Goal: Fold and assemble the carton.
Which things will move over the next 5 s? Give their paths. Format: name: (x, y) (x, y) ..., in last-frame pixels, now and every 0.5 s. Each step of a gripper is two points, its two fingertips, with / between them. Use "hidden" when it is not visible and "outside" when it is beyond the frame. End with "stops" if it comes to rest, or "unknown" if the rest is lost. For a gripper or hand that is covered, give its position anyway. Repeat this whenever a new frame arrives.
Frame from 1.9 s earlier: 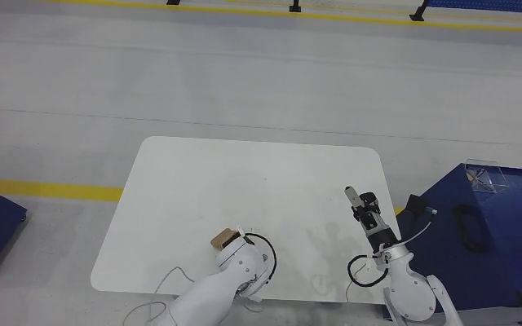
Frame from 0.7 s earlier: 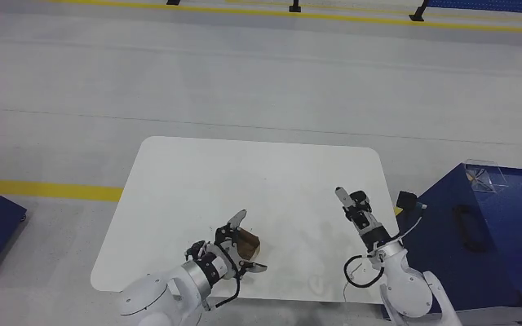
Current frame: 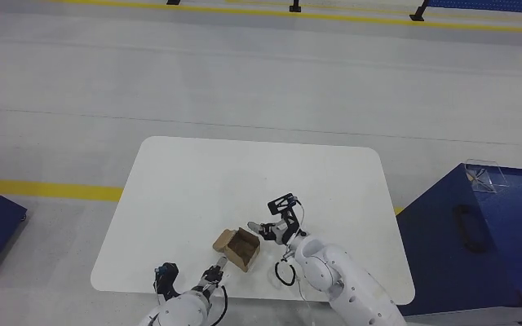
brown cardboard carton: (239, 249) (238, 249) (238, 248) (238, 247) (228, 241) (228, 241) (228, 241) (228, 242) (228, 242) (227, 241) (224, 235)
robot's left gripper: (204, 299)/(225, 255) (212, 288)/(235, 246) (217, 278)/(238, 235) (234, 272)/(245, 225) (234, 272)/(245, 225) (225, 264)/(225, 218) (225, 263)/(220, 220) (221, 263)/(194, 238) (217, 257)/(189, 236) (214, 251)/(184, 233) (201, 240)/(170, 225)
robot's right gripper: (247, 225)/(283, 208) (243, 236)/(278, 217) (245, 224)/(281, 207) (261, 248)/(292, 223) (246, 233)/(280, 211) (256, 213)/(291, 199) (255, 210)/(292, 196) (233, 224)/(270, 200) (227, 231)/(264, 204) (227, 234)/(262, 207) (226, 237)/(261, 209)

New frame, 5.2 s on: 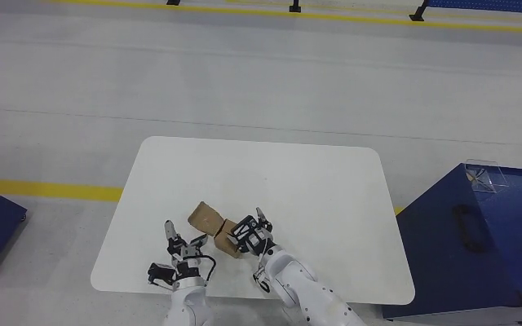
brown cardboard carton: (222, 231) (224, 235) (226, 237) (228, 235) (236, 238) (242, 236) stops
robot's left gripper: (199, 233)/(165, 222) (207, 230)/(175, 216) (206, 244)/(177, 223) (208, 227)/(179, 209) (214, 221)/(185, 203) (220, 227)/(190, 208) (229, 231)/(204, 204) (220, 227)/(201, 200) (209, 230)/(211, 205) (217, 247)/(232, 220) (231, 241)/(239, 225)
robot's right gripper: (226, 237)/(261, 209) (228, 236)/(264, 209) (229, 237)/(264, 209) (229, 241)/(263, 212) (238, 233)/(274, 207) (261, 219)/(300, 199) (261, 216)/(301, 199) (266, 212)/(307, 197) (267, 210)/(309, 198) (255, 216)/(295, 203) (257, 215)/(297, 203)

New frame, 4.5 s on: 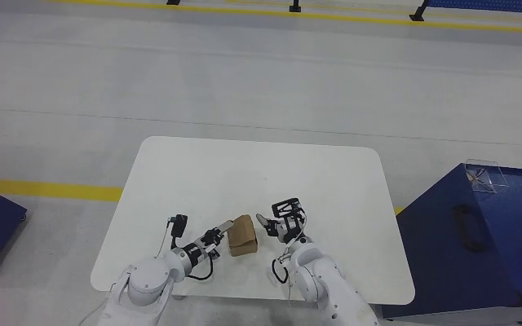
robot's left gripper: (217, 247)/(232, 220) (231, 241)/(239, 225) (236, 242)/(243, 228) (236, 242)/(243, 228) (235, 244)/(243, 229) (234, 245)/(243, 228) (234, 245)/(243, 228) (221, 228)/(240, 222) (222, 221)/(248, 243) (217, 225)/(243, 261) (224, 222)/(248, 254)
robot's right gripper: (255, 216)/(295, 203) (257, 215)/(297, 203) (259, 217)/(299, 204) (253, 220)/(292, 206) (253, 218)/(292, 205) (255, 215)/(294, 203) (253, 222)/(291, 208) (264, 209)/(303, 202) (254, 218)/(290, 206) (242, 218)/(278, 204) (253, 213)/(290, 203)

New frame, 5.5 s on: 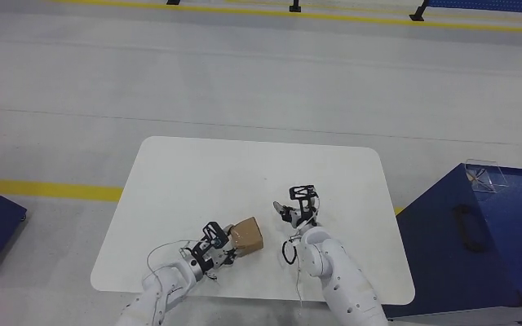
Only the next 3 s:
brown cardboard carton: (245, 236) (250, 242) (244, 247) (238, 248) (238, 247) (239, 245) (240, 243)
robot's left gripper: (235, 228)/(248, 245) (238, 235)/(249, 232) (214, 253)/(239, 242) (225, 218)/(256, 243) (247, 236)/(248, 236) (246, 233)/(247, 234) (246, 227)/(246, 227)

